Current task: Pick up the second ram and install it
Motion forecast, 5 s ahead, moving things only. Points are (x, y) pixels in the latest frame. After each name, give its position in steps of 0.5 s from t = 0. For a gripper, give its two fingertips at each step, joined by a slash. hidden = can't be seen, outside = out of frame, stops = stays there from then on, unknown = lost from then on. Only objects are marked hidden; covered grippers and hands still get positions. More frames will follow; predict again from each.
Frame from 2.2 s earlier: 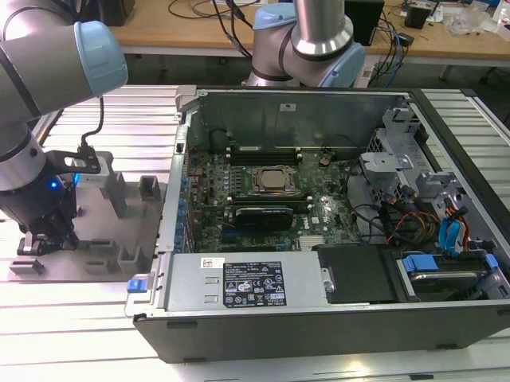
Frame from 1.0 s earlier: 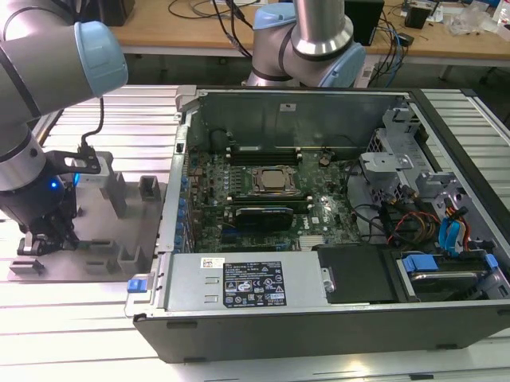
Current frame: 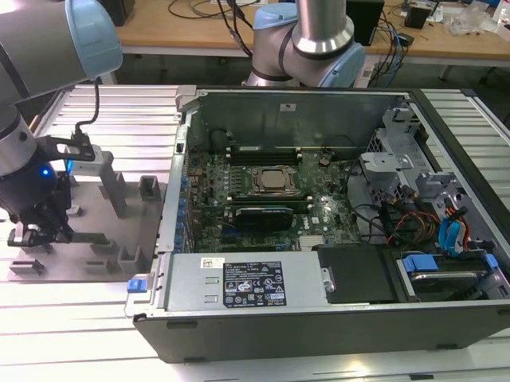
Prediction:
green RAM stick: (62, 237) (58, 233) (56, 230) (52, 225) (49, 220) (44, 215) (38, 207) (33, 201) (28, 196) (23, 188) (17, 180)
black robot gripper: (64, 241)/(65, 236) (60, 237)/(62, 232) (57, 233)/(59, 228) (54, 228)/(55, 223) (50, 223)/(52, 219) (46, 218)/(47, 213) (40, 210)/(41, 205) (35, 205)/(37, 200) (31, 200)/(32, 195) (25, 192)/(27, 187) (20, 184)/(22, 179)

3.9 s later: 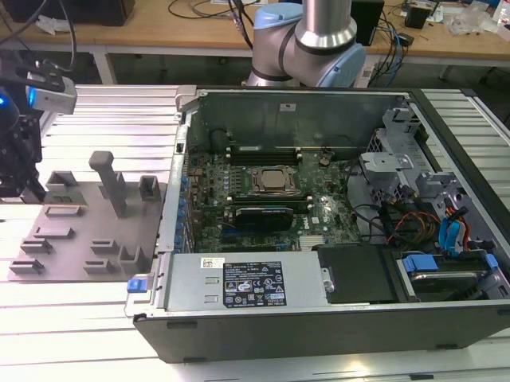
green RAM stick: (29, 197) (24, 190) (18, 182) (12, 174) (6, 166) (1, 157) (0, 150) (0, 139) (0, 127) (15, 126) (31, 126)
black robot gripper: (32, 201)/(33, 197) (26, 194)/(28, 189) (21, 186)/(23, 181) (15, 178)/(17, 173) (10, 170)/(12, 165) (2, 161)/(5, 155) (1, 153)/(1, 148) outside outside outside outside

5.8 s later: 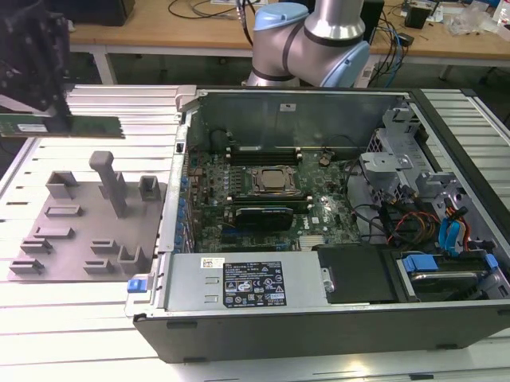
green RAM stick: (56, 126) (80, 126) (106, 126) (131, 126) (155, 126) (177, 125) (200, 125) (222, 125) (235, 127) (248, 130) (255, 133)
black robot gripper: (58, 130)/(61, 124) (82, 130)/(85, 124) (108, 130)/(111, 124) (133, 130)/(135, 124) (157, 130)/(159, 124) (180, 129)/(182, 124) (203, 129)/(204, 124) (226, 129)/(227, 123) (239, 131)/(239, 126) (251, 133)/(252, 128) (259, 136)/(259, 131)

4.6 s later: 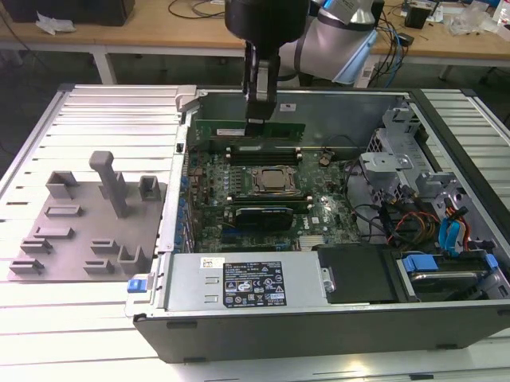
green RAM stick: (250, 131) (257, 134) (263, 137) (269, 140) (276, 143) (280, 146) (282, 150) (284, 152) (285, 154) stops
black robot gripper: (253, 134)/(254, 128) (260, 137)/(261, 131) (266, 140)/(267, 135) (273, 143)/(273, 138) (279, 146)/(280, 141) (284, 150)/(284, 145) (286, 153)/(286, 148) (288, 155)/(288, 150) (289, 157)/(289, 152) stops

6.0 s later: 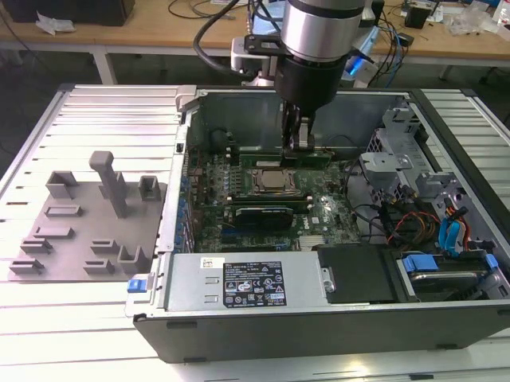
green RAM stick: (285, 162) (284, 165) (284, 168) (283, 170) (282, 171) (282, 172) (281, 172) (280, 173) (280, 175) stops
black robot gripper: (288, 165)/(288, 160) (288, 168)/(288, 163) (287, 171)/(287, 166) (286, 173)/(286, 169) (286, 174)/(286, 170) (285, 175)/(285, 170) (284, 175)/(284, 170) (283, 176)/(283, 172) (283, 178)/(283, 173) stops

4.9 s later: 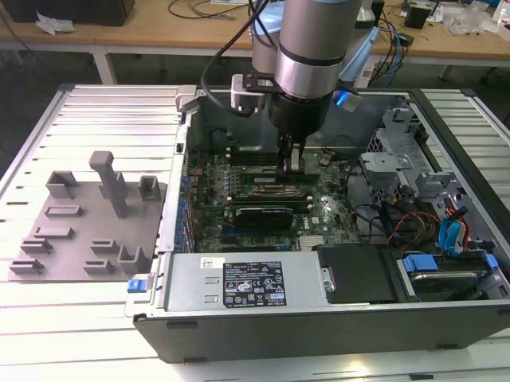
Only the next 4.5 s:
green RAM stick: (280, 178) (278, 182) (275, 186) (273, 188) (272, 190) stops
black robot gripper: (282, 181)/(282, 177) (281, 185)/(281, 180) (278, 189)/(278, 184) (276, 190)/(276, 186) (274, 192)/(274, 187) stops

